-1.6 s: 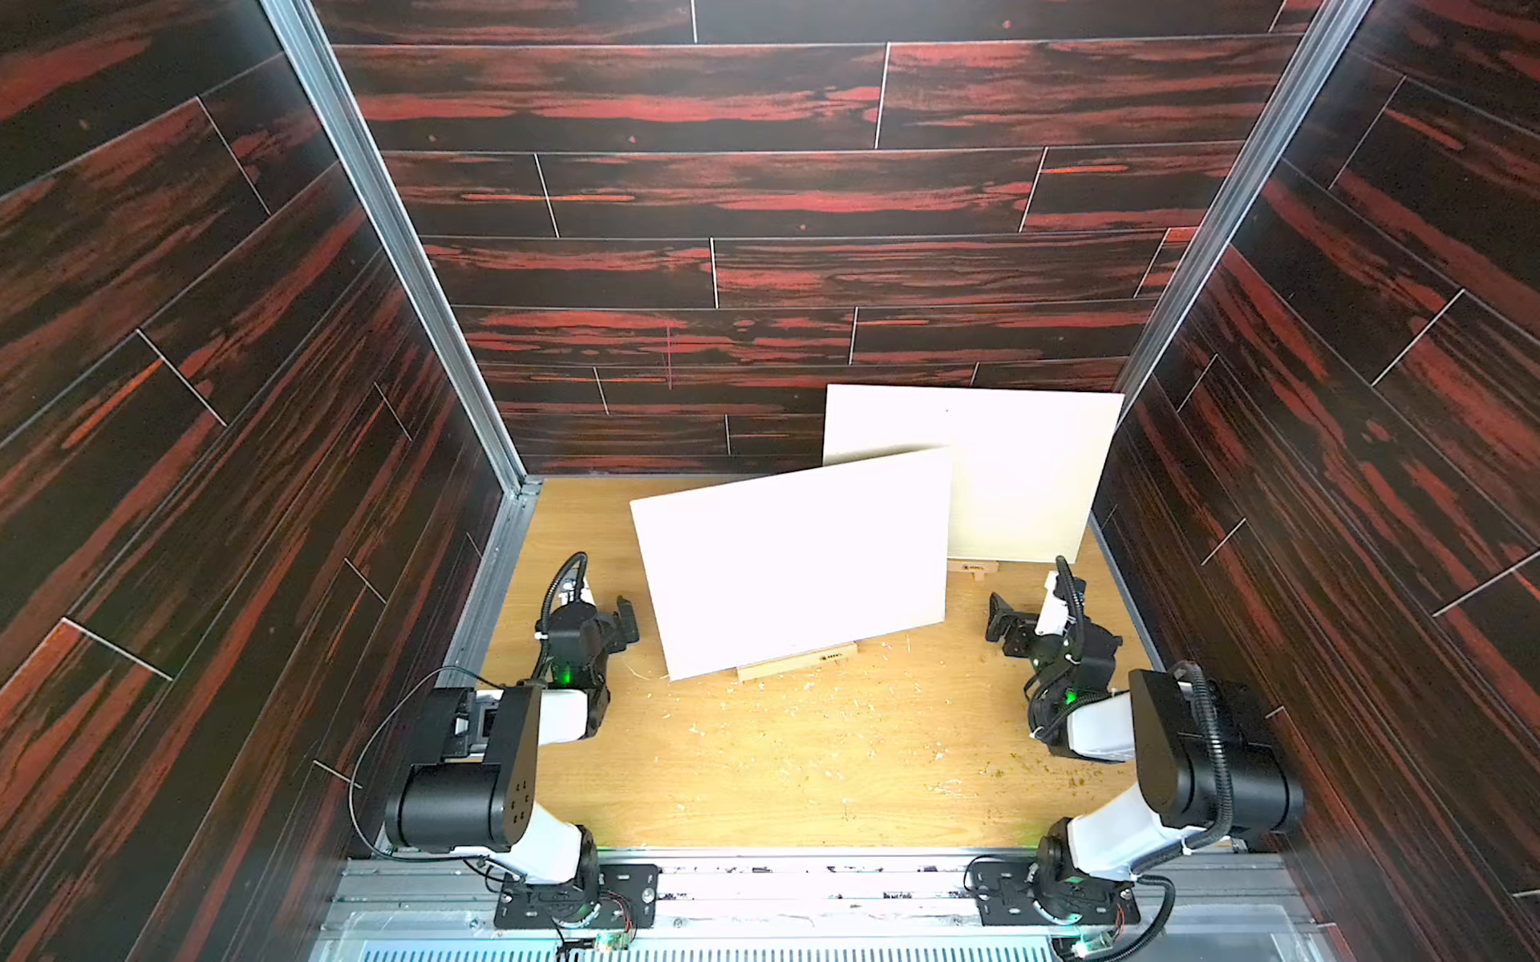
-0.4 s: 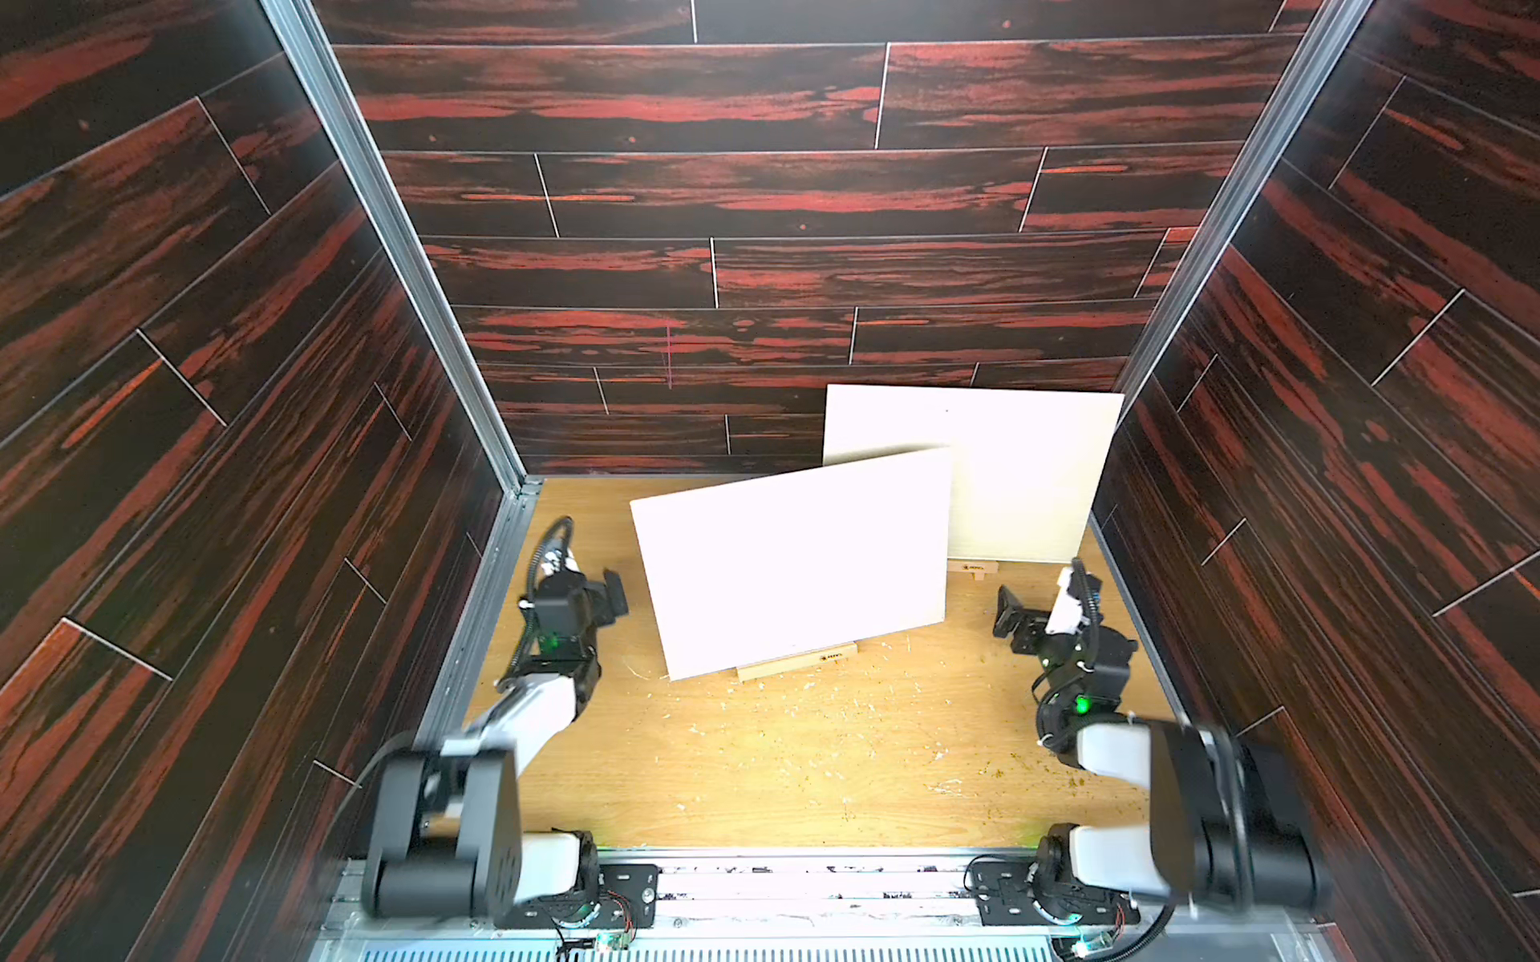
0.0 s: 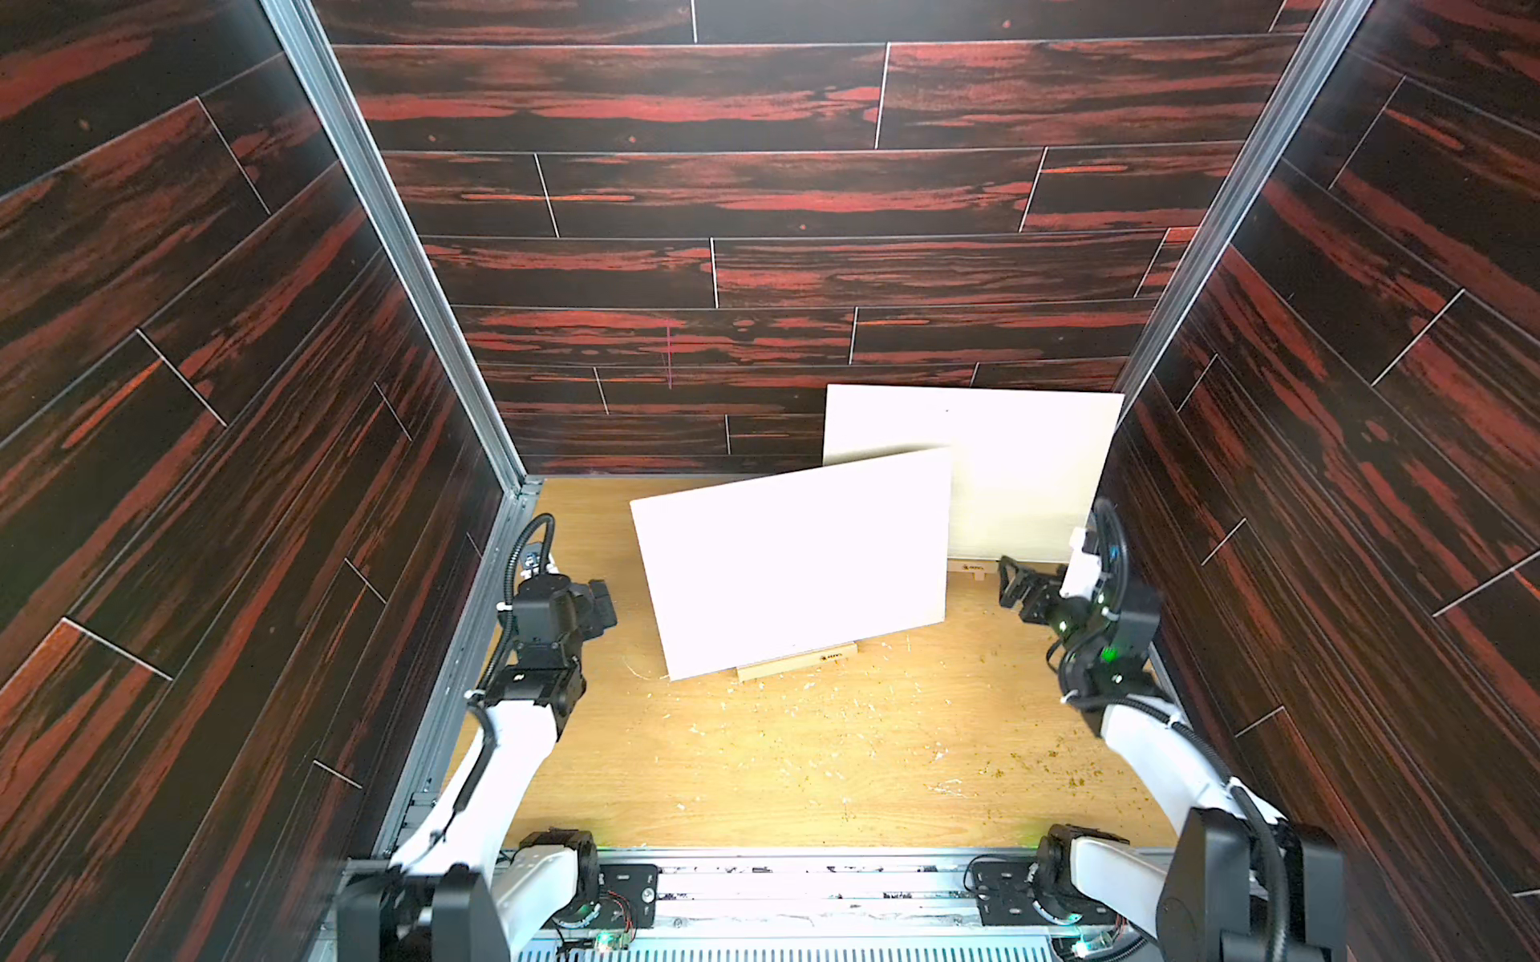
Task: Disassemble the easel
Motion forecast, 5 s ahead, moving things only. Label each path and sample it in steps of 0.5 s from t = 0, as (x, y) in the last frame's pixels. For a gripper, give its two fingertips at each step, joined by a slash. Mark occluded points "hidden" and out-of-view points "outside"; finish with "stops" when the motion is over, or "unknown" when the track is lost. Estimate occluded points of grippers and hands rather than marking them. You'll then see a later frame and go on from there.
pale plywood board: (799, 565) (799, 565) (799, 565) (792, 566) (777, 568) stops
robot's left gripper: (528, 603)/(591, 585) (541, 614)/(599, 598) (571, 611)/(625, 603) (577, 606)/(631, 601) (581, 608)/(638, 606) (597, 592)/(649, 592) (607, 565)/(649, 568) (617, 564)/(652, 567) stops
robot's right gripper: (1002, 559)/(1057, 568) (958, 545)/(993, 546) (919, 544)/(949, 542) (889, 537)/(917, 531) (870, 530)/(900, 524) (912, 585)/(939, 592) (901, 630)/(915, 645) (895, 630)/(908, 643) (887, 606)/(899, 622) (881, 591)/(891, 607) (877, 585)/(886, 597)

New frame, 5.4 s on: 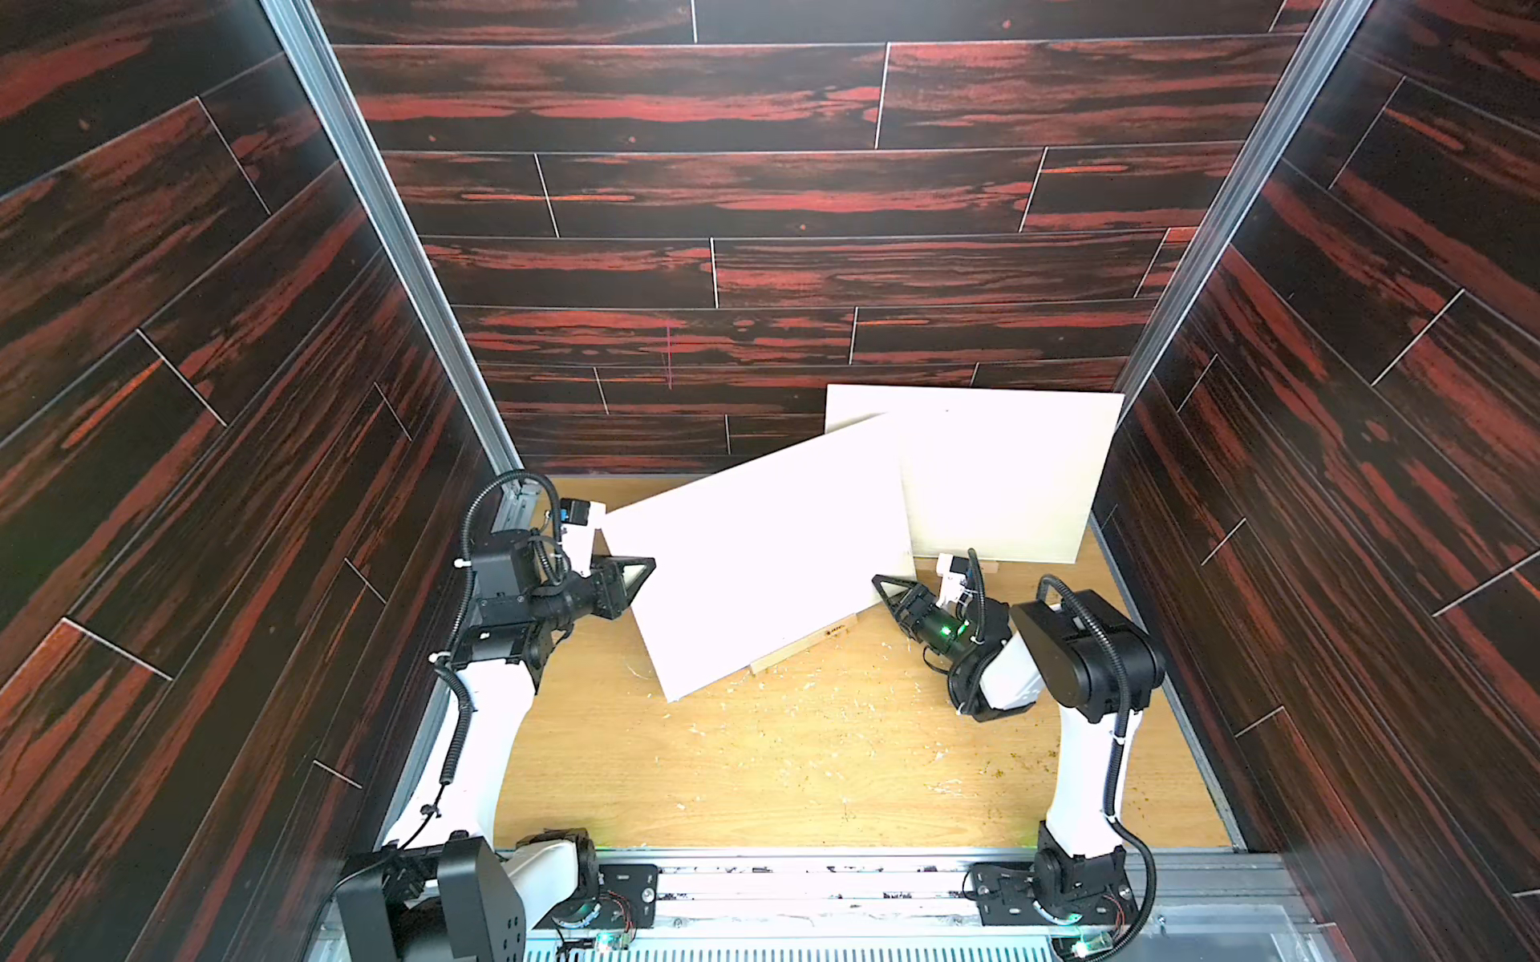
pale plywood board: (772, 556) (774, 551) (775, 557) (777, 552) (782, 576) (787, 604) (789, 603) (793, 602) (800, 600) stops
robot's left gripper: (639, 560)/(652, 562) (644, 561)/(654, 563) (646, 576)/(655, 579) (648, 576)/(656, 579) (665, 595)/(671, 598) (680, 636)/(684, 638) (684, 635)/(688, 637) (692, 643)/(696, 645) stops
robot's right gripper: (875, 579)/(882, 591) (871, 571)/(879, 583) (869, 569)/(876, 582) (870, 565)/(877, 577) (887, 595)/(895, 606) (886, 621)/(894, 630) (893, 620)/(902, 633) (916, 547)/(935, 559) (923, 505)/(950, 509) (902, 503)/(922, 502) (892, 519)/(906, 513)

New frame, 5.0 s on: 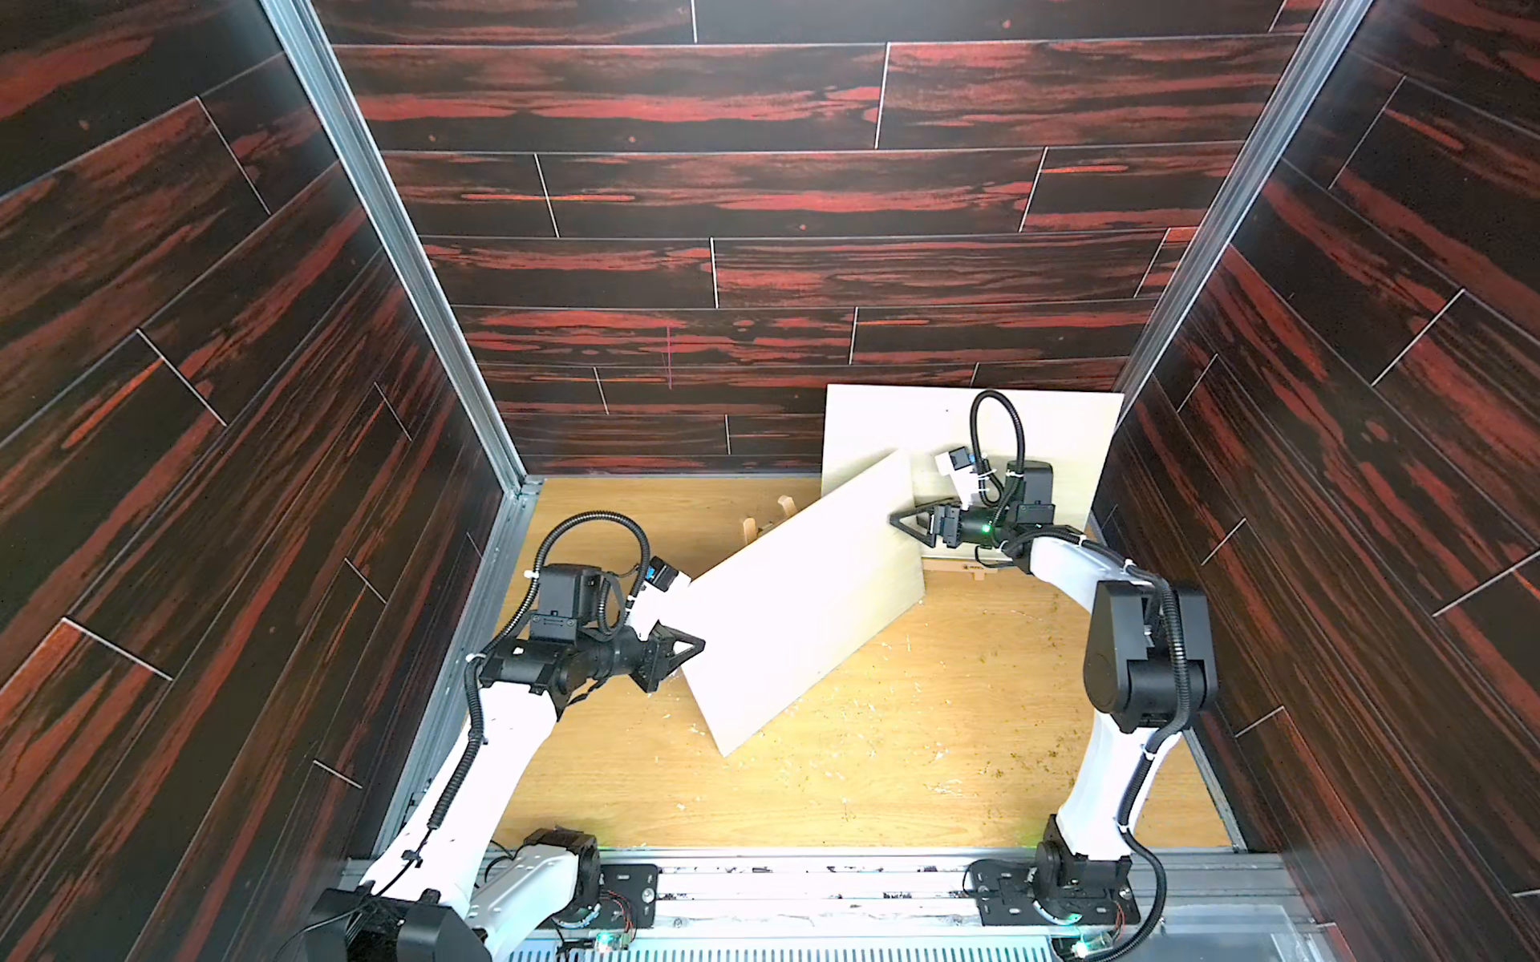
pale plywood board: (806, 601) (812, 615) (822, 632) (829, 643) (835, 642) (849, 669) (866, 660) (882, 651) (911, 651) (923, 652) (927, 653)
robot's left gripper: (698, 642)/(702, 645) (696, 648)/(700, 652) (698, 653)/(703, 657) (697, 652)/(703, 655) (703, 633)/(708, 637) (718, 645)/(723, 646) (732, 637)/(738, 638) (754, 625)/(760, 626) (782, 637)/(788, 638) stops
robot's right gripper: (892, 518)/(906, 513) (898, 544)/(914, 533) (911, 571)/(935, 560) (925, 591)/(952, 584) (942, 591)/(963, 591) (956, 618)/(984, 629) (969, 633)/(1008, 661) (982, 641)/(1024, 674) (995, 627)/(1038, 659) (1055, 584)/(1093, 621) (1037, 580)/(1061, 609)

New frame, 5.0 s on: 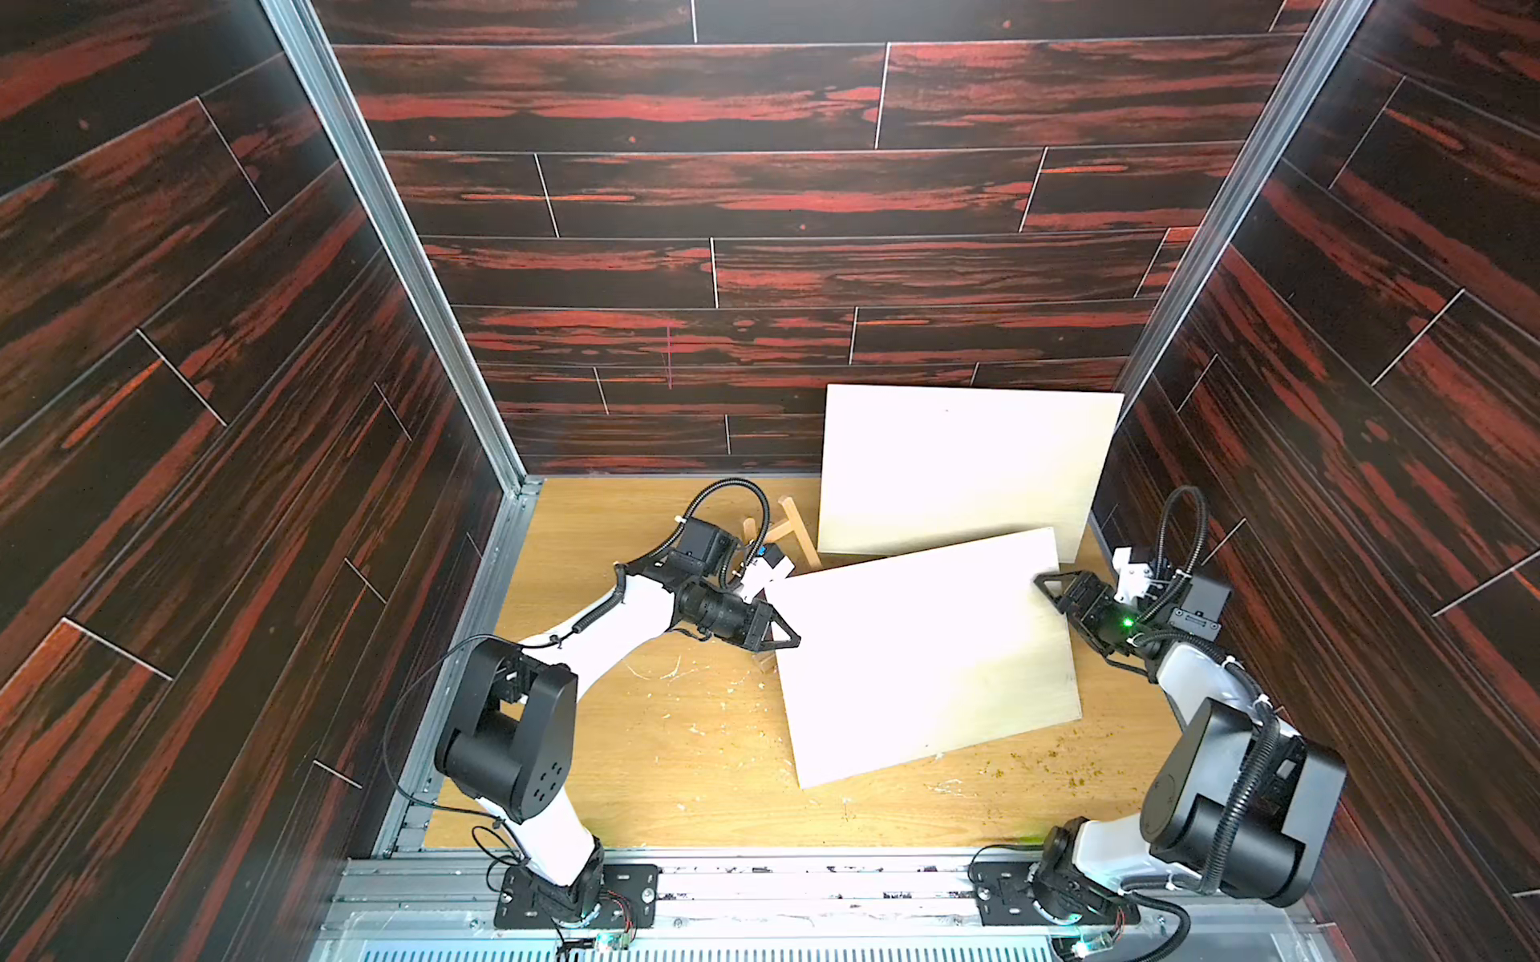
pale plywood board: (926, 652) (928, 676) (946, 690) (970, 691) (983, 690) (994, 690) stops
robot's left gripper: (792, 643)/(798, 644) (790, 656)/(796, 656) (806, 659)/(812, 658) (836, 656)/(844, 655) (848, 656)/(856, 654) (861, 657)/(870, 656) (858, 657)/(870, 657) (833, 653)/(856, 655) (812, 645)/(855, 650) (779, 621)/(827, 628) (687, 634)/(740, 634)
robot's right gripper: (1037, 579)/(1061, 608) (1033, 613)/(1062, 642) (1043, 634)/(1083, 672) (1043, 636)/(1085, 679) (1053, 612)/(1095, 655) (1035, 600)/(1072, 641) (1031, 600)/(1067, 641) (1030, 600)/(1064, 641) (999, 606)/(1037, 641) (902, 635)/(954, 649) (836, 643)/(894, 639)

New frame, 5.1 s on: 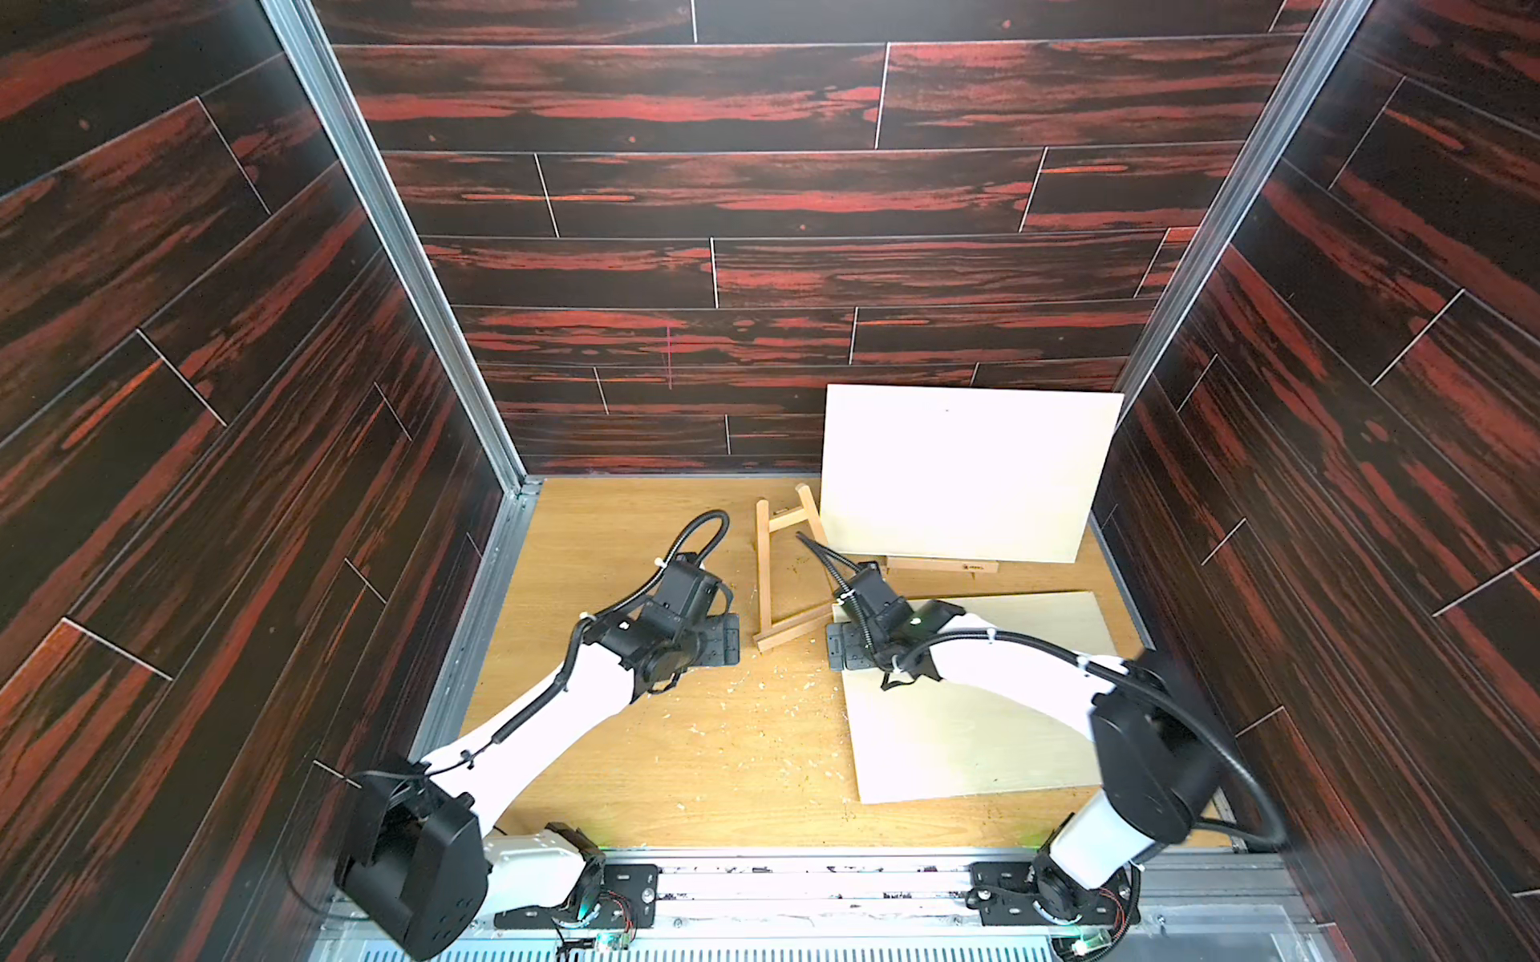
pale plywood board: (999, 693) (1009, 697) (1034, 707) stops
small wooden easel: (796, 568) (796, 568) (796, 568) (796, 568) (796, 568) (796, 568) (796, 568) (792, 570) (775, 593) (763, 612) (763, 615)
robot's left gripper: (680, 636)/(734, 635) (674, 643)/(727, 641) (675, 642)/(728, 639) (676, 644)/(729, 641) (671, 649)/(724, 646) (667, 650)/(720, 648) (668, 647)/(720, 644) (667, 647)/(719, 644) (642, 637)/(693, 626) (647, 624)/(694, 610) (690, 622)/(718, 610)
robot's right gripper: (836, 645)/(893, 639) (838, 643)/(894, 632) (869, 643)/(926, 636) (860, 646)/(918, 638) (830, 594)/(881, 586) (821, 573)/(856, 559) (818, 577)/(843, 564) (816, 571)/(826, 564) (803, 582)/(811, 574) (790, 609)/(798, 600) (788, 606)/(797, 597)

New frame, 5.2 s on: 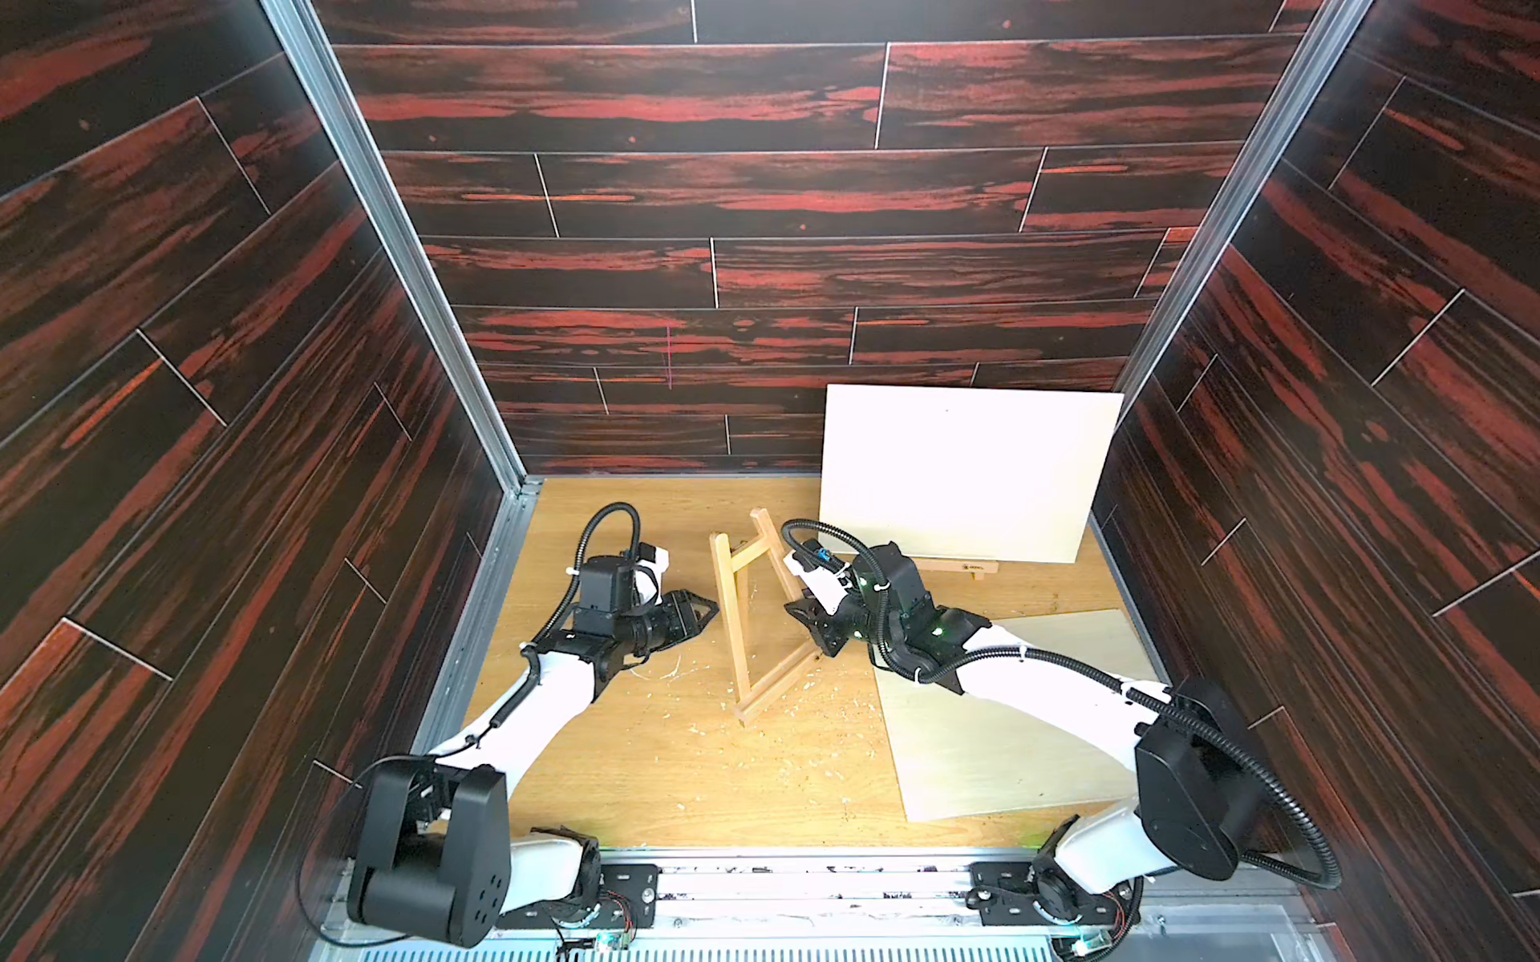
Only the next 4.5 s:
small wooden easel: (763, 616) (762, 608) (757, 624) (751, 652) (745, 659) (737, 663) (727, 672) (716, 682) stops
robot's left gripper: (699, 615)/(716, 607) (726, 616)/(734, 610) (753, 654)/(761, 650) (728, 695)/(736, 691) (699, 704)/(716, 698) (629, 707)/(659, 695) (603, 686)/(635, 671) (611, 687)/(642, 672) (668, 676)/(705, 662) (726, 667)/(762, 657)
robot's right gripper: (786, 607)/(795, 598) (783, 604)/(791, 595) (783, 622)/(792, 615) (774, 665)/(783, 660) (767, 665)/(776, 662) (760, 666)/(770, 663) (741, 676)/(752, 673) (738, 682)/(758, 678) (775, 662)/(815, 660) (828, 677)/(871, 683)

